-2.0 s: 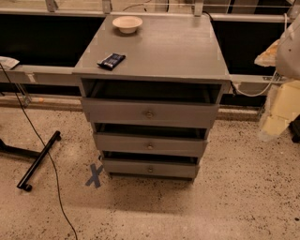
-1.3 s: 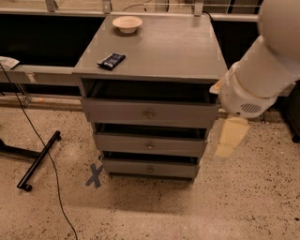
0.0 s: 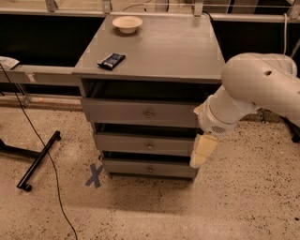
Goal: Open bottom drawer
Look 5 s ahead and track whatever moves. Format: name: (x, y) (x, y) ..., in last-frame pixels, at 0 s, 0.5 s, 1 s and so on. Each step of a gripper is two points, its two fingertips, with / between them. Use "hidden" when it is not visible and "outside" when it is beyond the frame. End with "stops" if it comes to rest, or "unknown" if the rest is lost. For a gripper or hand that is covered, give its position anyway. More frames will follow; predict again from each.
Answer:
robot gripper with yellow fingers: (195, 111)/(193, 165) (191, 117)/(186, 164) (186, 127)/(181, 167) (184, 140)/(179, 177) (182, 146)/(177, 182) (179, 152)/(177, 188) (176, 157)/(174, 192) (175, 160)/(172, 193) (173, 161)/(170, 193) (171, 160)/(167, 191) (170, 158)/(166, 189)

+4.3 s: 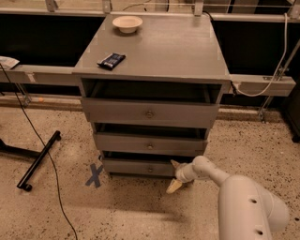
grey wooden drawer: (150, 164) (150, 164) (150, 164) (150, 164) (150, 164) (150, 166) (149, 169) (149, 173) (149, 176) (148, 181) (148, 183)
robot gripper with yellow fingers: (171, 160)/(167, 192) (170, 159)/(166, 190) (170, 157)/(166, 188) (170, 156)/(167, 186) (171, 157)/(166, 183) (170, 161)/(167, 181) (174, 169)/(171, 186) (180, 176)/(177, 196) (185, 183)/(181, 208) (185, 191)/(183, 214) (182, 191)/(180, 208)

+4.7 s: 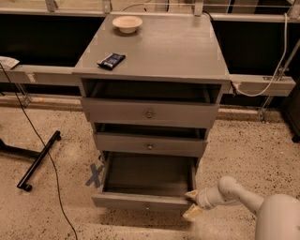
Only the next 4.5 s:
grey wooden drawer: (148, 183) (148, 183) (148, 183) (148, 183) (148, 183) (148, 183) (148, 185) (148, 188) (147, 191) (147, 192)
robot gripper with yellow fingers: (186, 194)/(184, 216) (180, 189)/(179, 205) (174, 185)/(174, 193) (169, 183)/(170, 186) (166, 186)/(166, 189) (163, 189)/(163, 192) (166, 194)/(166, 197) (172, 199)/(172, 203) (177, 205)/(176, 210) (176, 201)/(177, 205)

